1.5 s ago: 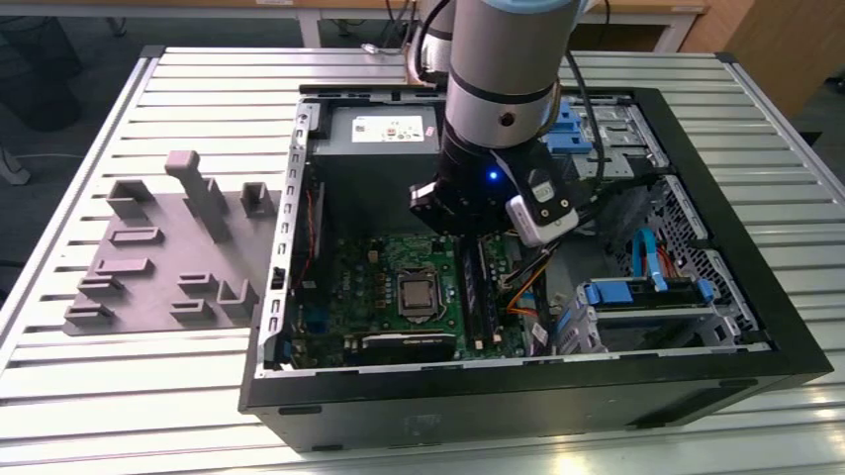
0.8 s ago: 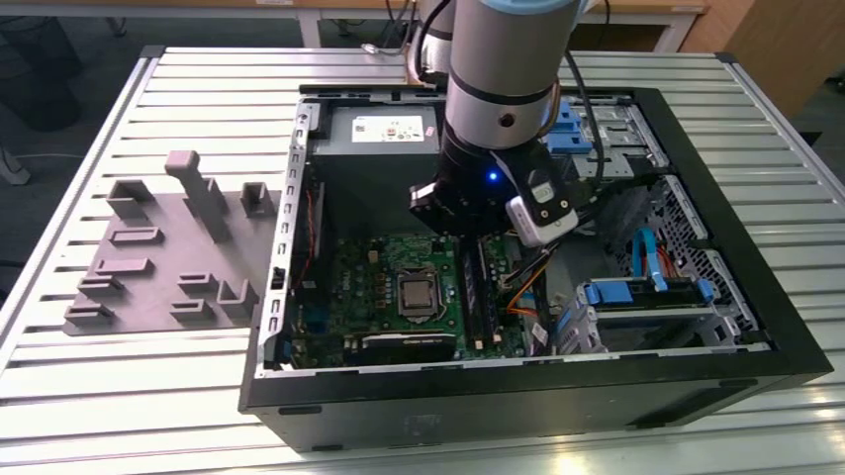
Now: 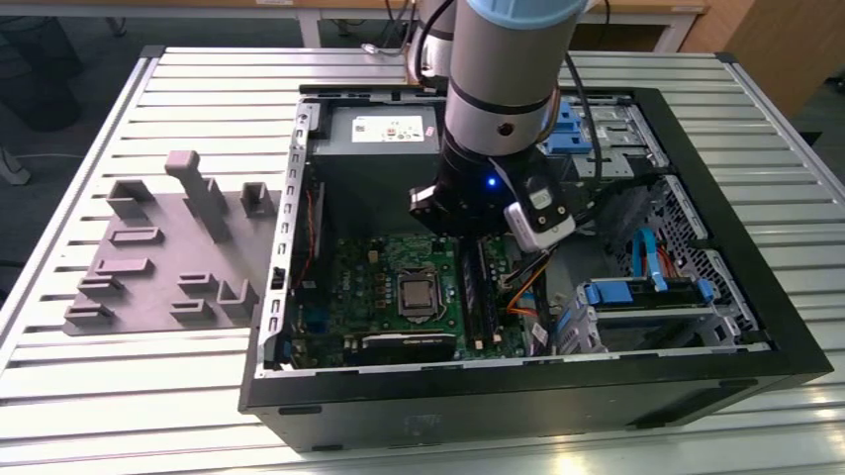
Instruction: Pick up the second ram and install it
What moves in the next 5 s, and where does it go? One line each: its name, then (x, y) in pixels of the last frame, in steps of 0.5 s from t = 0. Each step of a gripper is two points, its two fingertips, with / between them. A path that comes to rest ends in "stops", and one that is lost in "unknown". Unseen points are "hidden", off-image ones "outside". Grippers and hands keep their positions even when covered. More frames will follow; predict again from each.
RAM stick: (469, 272) (468, 274) (468, 277) (468, 280) (467, 282) (467, 284) (467, 287) stops
gripper: (464, 258)/(460, 258) (463, 263)/(460, 263) (463, 266)/(460, 266) (464, 266)/(460, 266) (464, 267)/(460, 267) (464, 270)/(461, 270) (464, 274)/(461, 274) stops

